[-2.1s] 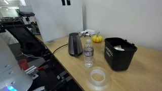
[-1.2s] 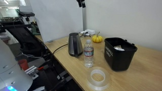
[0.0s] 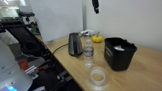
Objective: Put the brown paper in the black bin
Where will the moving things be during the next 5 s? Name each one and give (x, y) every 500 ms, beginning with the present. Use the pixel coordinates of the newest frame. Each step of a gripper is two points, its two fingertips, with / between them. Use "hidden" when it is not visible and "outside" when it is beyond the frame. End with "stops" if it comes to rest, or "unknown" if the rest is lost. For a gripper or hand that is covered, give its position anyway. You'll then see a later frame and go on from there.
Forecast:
crumpled brown paper: hidden hidden hidden hidden hidden hidden hidden hidden (125, 45) (130, 39) (138, 28)
gripper: (98, 13)/(96, 12) (105, 19)/(107, 16) (110, 27)/(115, 24) (110, 32)/(115, 28) (111, 32)/(116, 28) (116, 37)/(123, 34) (117, 43)/(124, 41) (116, 45)/(121, 43) (120, 44)/(121, 44) (126, 38)/(126, 38) (135, 26)/(135, 26)

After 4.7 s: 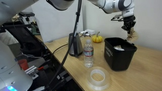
crumpled brown paper: (133, 36) (141, 24) (141, 18) (135, 23) (119, 34) (119, 36) (117, 40) (117, 42) (116, 42) (115, 42) (115, 42)
gripper: (129, 34)/(129, 34) (137, 23)/(137, 23) (137, 17)/(137, 17) (130, 22)/(130, 22) (115, 32)/(115, 32) (116, 33)/(116, 33) (113, 36)/(113, 36) (112, 41)/(114, 40) (116, 33)/(125, 28) (116, 26)/(129, 18) (115, 13)/(127, 3)

